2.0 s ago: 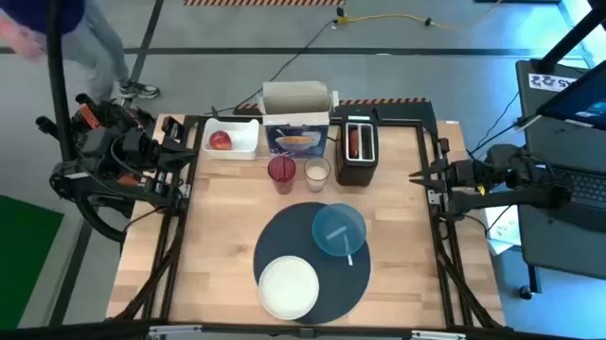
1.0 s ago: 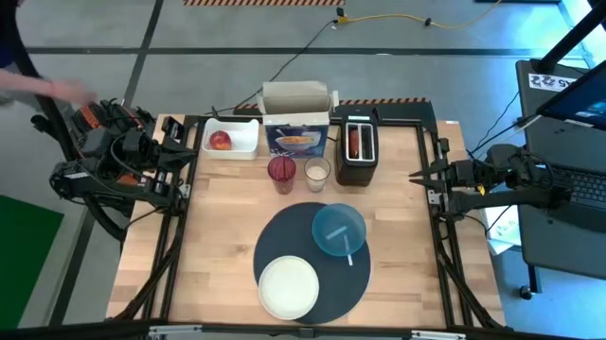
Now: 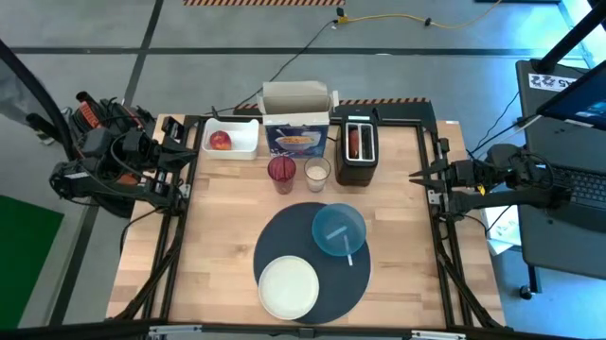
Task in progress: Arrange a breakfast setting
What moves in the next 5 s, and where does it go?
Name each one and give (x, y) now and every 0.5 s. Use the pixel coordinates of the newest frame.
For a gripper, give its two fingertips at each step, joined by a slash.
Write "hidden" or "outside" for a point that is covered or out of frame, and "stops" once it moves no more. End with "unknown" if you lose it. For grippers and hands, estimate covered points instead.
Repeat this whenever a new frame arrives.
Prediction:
orange vacuum cleaner: (114, 149) (111, 143) (109, 137) (106, 130) (95, 114) (85, 98) (87, 65) (93, 28) (102, 17) (108, 9) (110, 7)
robot's left gripper: (200, 153)/(200, 153) (193, 142)/(193, 142) (140, 105)/(140, 105) (128, 98)/(128, 98) (200, 96)/(202, 99) (224, 88)/(236, 97) (220, 62)/(234, 70) (219, 63)/(236, 71) (225, 96)/(239, 106) (247, 125)/(251, 136) (251, 129)/(252, 143)
robot's right gripper: (407, 182)/(406, 178) (411, 167)/(411, 163) (406, 124)/(406, 121) (381, 107)/(383, 105) (378, 86)/(381, 82) (393, 72)/(395, 69) (390, 83)/(392, 79) (385, 87)/(388, 83) (382, 91)/(385, 87) (378, 98)/(380, 94) (378, 97)/(380, 94)

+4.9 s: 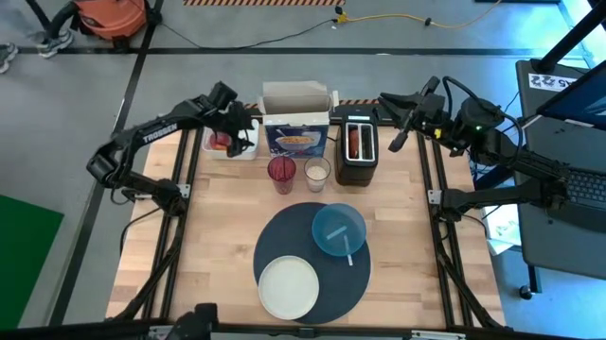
blue cereal box: (296, 127) (296, 127) (296, 127) (296, 127) (301, 128) (305, 128) (306, 128) (306, 127) (306, 126) (302, 112) (277, 95)
robot's left gripper: (254, 130)/(254, 144) (259, 128)/(261, 141) (260, 131)/(263, 144) (265, 127)/(268, 145) (275, 137)/(277, 154) (283, 130)/(284, 147) (285, 134)/(285, 147) (285, 136)/(285, 144) (283, 135)/(284, 141) (280, 122)/(281, 128) (262, 111)/(264, 117)
robot's right gripper: (378, 97)/(380, 94) (378, 96)/(381, 93) (378, 96)/(380, 93) (378, 97)/(380, 94) (378, 97)/(380, 94) (378, 97)/(380, 94) (378, 96)/(380, 93) (378, 96)/(380, 93) (378, 96)/(380, 93) (378, 96)/(381, 93) (385, 86)/(388, 83)

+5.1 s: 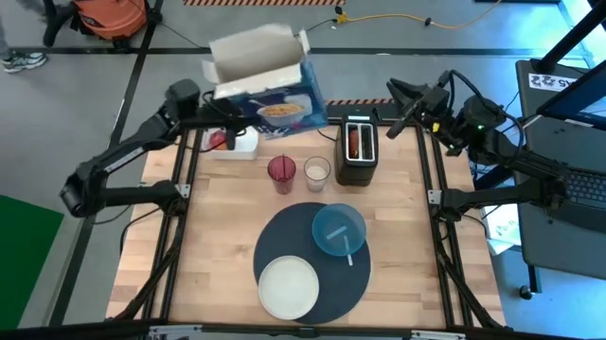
blue cereal box: (270, 90) (272, 101) (289, 137) (296, 175) (302, 208) (312, 195) (307, 174) (300, 158) (295, 145) (299, 146) (303, 146)
robot's left gripper: (257, 111)/(259, 118) (247, 125)/(247, 133) (253, 155)/(254, 164) (257, 192)/(259, 201) (252, 213)/(252, 223) (261, 172)/(261, 181) (256, 140)/(256, 149) (253, 121)/(251, 129) (264, 118)/(261, 125) (272, 120)/(268, 127) (275, 120)/(271, 126)
robot's right gripper: (387, 82)/(390, 79) (368, 86)/(371, 83) (361, 97)/(362, 94) (378, 107)/(379, 104) (383, 112)/(384, 108) (382, 120)/(382, 116) (388, 115)/(389, 112) (390, 106)/(391, 102) stops

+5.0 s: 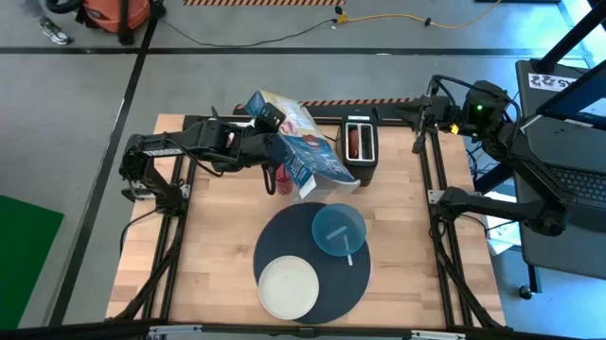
blue cereal box: (303, 146) (306, 146) (308, 146) (309, 149) (311, 151) (313, 154) (316, 160) (318, 166) stops
orange vacuum cleaner: (116, 4) (130, 0) hidden hidden hidden hidden hidden hidden hidden hidden hidden
robot's left gripper: (275, 120)/(271, 126) (284, 122)/(279, 128) (288, 122)/(283, 127) (289, 124)/(284, 128) (290, 125)/(285, 129) (294, 129)/(288, 133) (301, 139)/(296, 142) (302, 141)/(297, 144) (302, 141)/(297, 143) stops

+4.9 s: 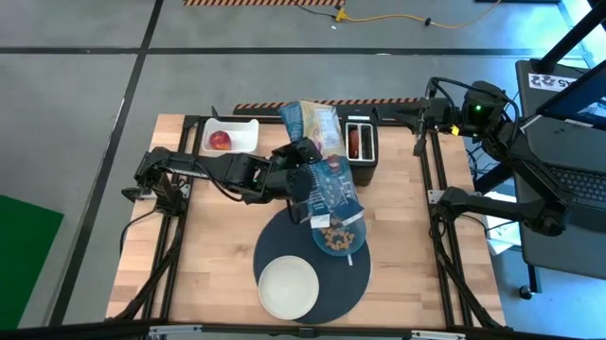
blue cereal box: (323, 165) (323, 172) (324, 178) (324, 183) (327, 182) (327, 182) (326, 181) (326, 180) (323, 179) (321, 178) (320, 175)
robot's left gripper: (306, 138)/(301, 141) (310, 144)/(304, 146) (313, 158)/(307, 159) (315, 157)/(309, 158) (316, 155)/(311, 156) (317, 155)/(311, 156) (317, 155)/(311, 156) (316, 153)/(310, 154) (316, 153)/(310, 154) (315, 152)/(309, 152) (313, 147)/(307, 149)
robot's right gripper: (389, 113)/(390, 109) (388, 117)/(389, 113) (388, 121)/(388, 117) (388, 121)/(388, 117) (383, 133)/(383, 129) (343, 154)/(342, 150) (339, 146)/(339, 142) (335, 152)/(335, 148) (333, 152)/(333, 149) (328, 151)/(328, 147) (330, 146)/(330, 142)

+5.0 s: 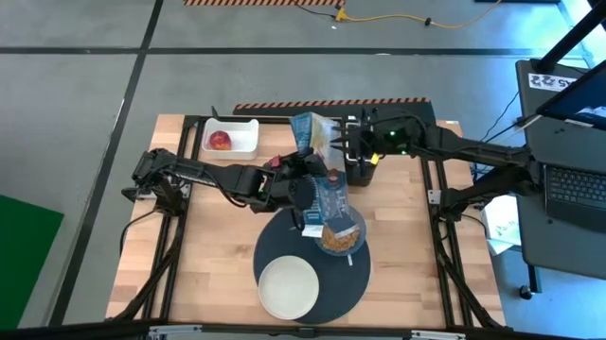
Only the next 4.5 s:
blue cereal box: (320, 175) (321, 174) (321, 173) (322, 171) (321, 169) (323, 166) (326, 166) (325, 164) stops
robot's left gripper: (313, 147)/(307, 149) (313, 144)/(308, 145) (314, 144)/(308, 145) (315, 144)/(310, 145) (315, 141)/(310, 142) (316, 139)/(311, 140) (314, 138)/(312, 139) stops
robot's right gripper: (330, 146)/(330, 142) (332, 145)/(332, 141) (331, 152)/(331, 148) (332, 146)/(332, 143) (329, 150)/(329, 146) (330, 142)/(330, 139) (347, 123)/(348, 119) (332, 144)/(332, 141) (331, 149)/(331, 146) (331, 142)/(331, 139)

